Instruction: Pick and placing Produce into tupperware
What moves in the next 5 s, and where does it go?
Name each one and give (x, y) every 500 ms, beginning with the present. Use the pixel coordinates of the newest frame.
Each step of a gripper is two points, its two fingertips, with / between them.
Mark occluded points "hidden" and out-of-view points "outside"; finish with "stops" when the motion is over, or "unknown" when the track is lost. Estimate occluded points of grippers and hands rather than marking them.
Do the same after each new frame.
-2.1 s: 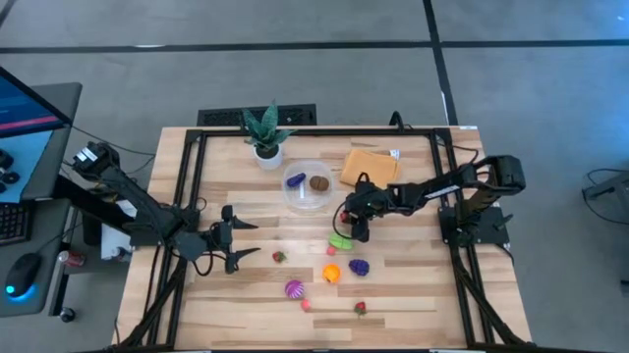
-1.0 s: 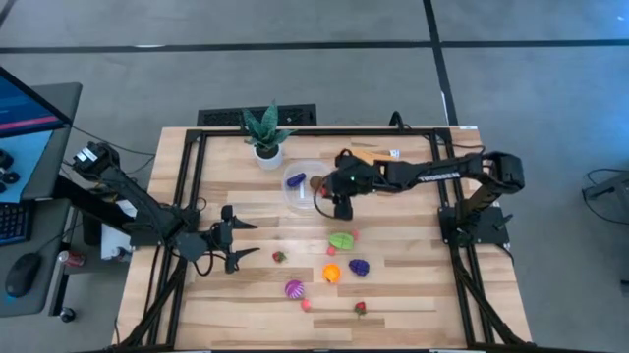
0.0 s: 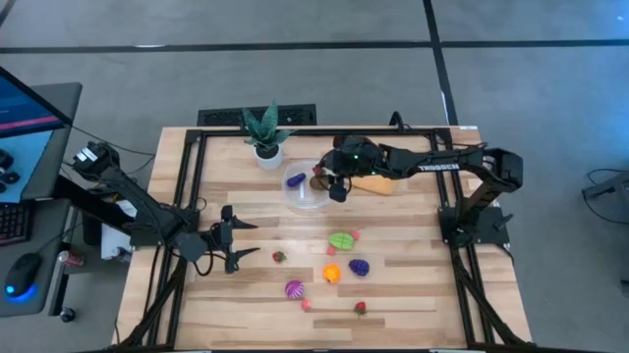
red strawberry: (317, 171) (313, 178) (310, 183) (309, 185) (310, 195) (312, 201) stops
robot's right gripper: (316, 177)/(318, 166) (310, 185)/(311, 175) (309, 189)/(311, 179) (308, 190)/(309, 180) (308, 194)/(308, 182) (317, 208)/(316, 195) (338, 227)/(338, 213) (355, 237)/(355, 223) (365, 239)/(367, 225) stops

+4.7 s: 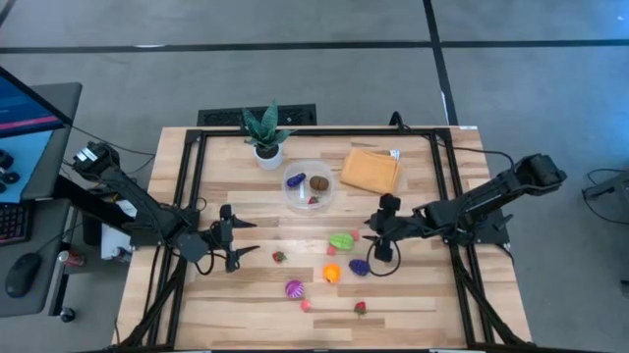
pink toy fruit: (354, 234) (354, 234) (354, 234) (354, 234) (354, 234) (355, 233) (356, 232) (357, 226) (358, 217) (354, 201) (350, 181)
robot's right gripper: (363, 237)/(365, 223) (360, 235)/(362, 221) (357, 240)/(359, 227) (355, 239)/(357, 226) (355, 239)/(356, 228) (355, 238)/(356, 229) (355, 236)/(356, 229) (356, 229)/(357, 222) (357, 220)/(359, 213) (355, 205)/(357, 197) (350, 183)/(352, 176)

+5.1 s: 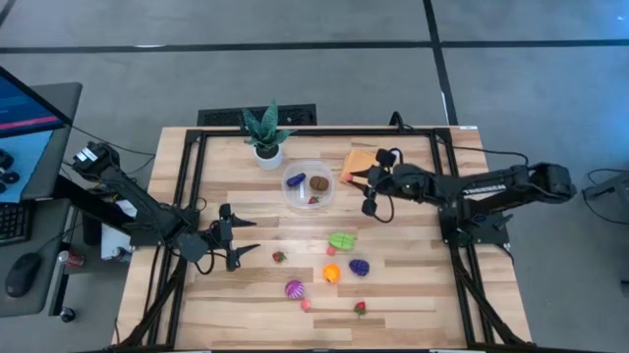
pink toy fruit: (349, 177) (325, 176) (309, 183) (302, 189) (299, 191) (295, 191) stops
robot's left gripper: (257, 224)/(260, 243) (257, 224)/(260, 243) (257, 224)/(260, 243) (257, 224)/(260, 243) (257, 224)/(260, 243) (257, 224)/(260, 243) (256, 224)/(260, 243) (257, 230)/(259, 249) (264, 232)/(265, 251) (269, 240)/(268, 259) (276, 244)/(274, 263)
robot's right gripper: (348, 181)/(351, 173) (326, 179)/(328, 172) (306, 185)/(306, 178) (303, 194)/(303, 187) (303, 196)/(304, 189) (303, 198)/(304, 187) (309, 208)/(309, 195) (334, 249)/(331, 235) (358, 250)/(358, 237) (372, 253)/(373, 240) (378, 256)/(379, 244)

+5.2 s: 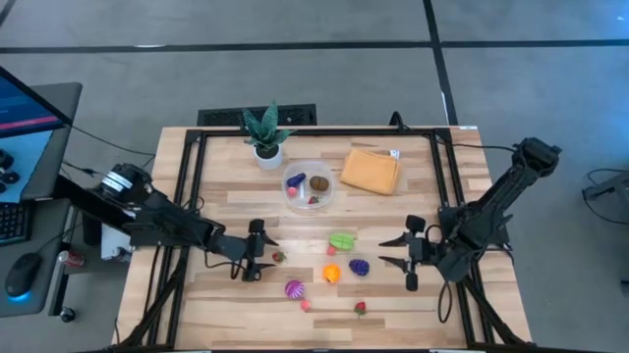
red strawberry: (279, 257) (279, 257) (280, 256) (282, 254) (294, 242) (304, 224) (305, 209) (305, 194) (306, 186) stops
robot's left gripper: (279, 245)/(277, 264) (285, 247)/(283, 265) (284, 250)/(283, 262) (285, 251)/(284, 259) (294, 243)/(293, 252) (309, 213)/(310, 222) (311, 187)/(314, 195) (307, 178)/(310, 186) (307, 180)/(310, 187) (306, 178)/(310, 188) (311, 184)/(314, 197)

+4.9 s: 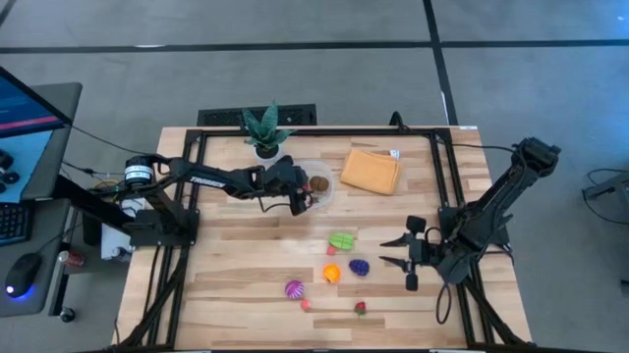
purple toy grapes: (359, 267) (359, 267) (359, 267) (359, 267) (359, 267) (359, 266) (359, 265) (358, 265) (357, 264) (356, 253) (350, 225)
robot's left gripper: (308, 179)/(313, 191) (315, 200)/(316, 214) (316, 221)/(314, 236) (305, 229)/(302, 245) (302, 229)/(300, 245) (302, 231)/(299, 247) (302, 231)/(299, 247) (301, 231)/(299, 247) (301, 231)/(299, 247) (299, 231)/(296, 247) (294, 241)/(291, 257)
robot's right gripper: (380, 257)/(381, 244) (378, 260)/(380, 249) (369, 273)/(373, 255) (360, 274)/(365, 254) (353, 276)/(359, 254) (352, 274)/(357, 256) (353, 272)/(357, 257) (353, 272)/(356, 258) (352, 273)/(355, 259) (351, 265)/(352, 249) (343, 231)/(346, 215)

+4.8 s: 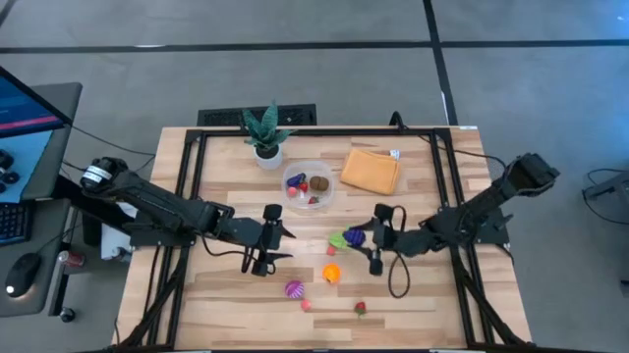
purple toy grapes: (354, 236) (344, 207) (329, 195) (314, 183) (306, 181) (304, 183) (305, 183) (305, 183) (303, 188) (301, 194) (301, 194)
robot's left gripper: (296, 237)/(293, 253) (289, 245)/(286, 261) (276, 249)/(276, 264) stops
robot's right gripper: (347, 244)/(350, 227) (338, 214)/(341, 198) (335, 194)/(338, 179) (311, 190)/(314, 175) (300, 190)/(303, 176) (302, 192)/(305, 179) (302, 193)/(305, 179) (303, 194)/(306, 179) (304, 195)/(307, 180) (303, 198)/(307, 179) (306, 205)/(307, 184)

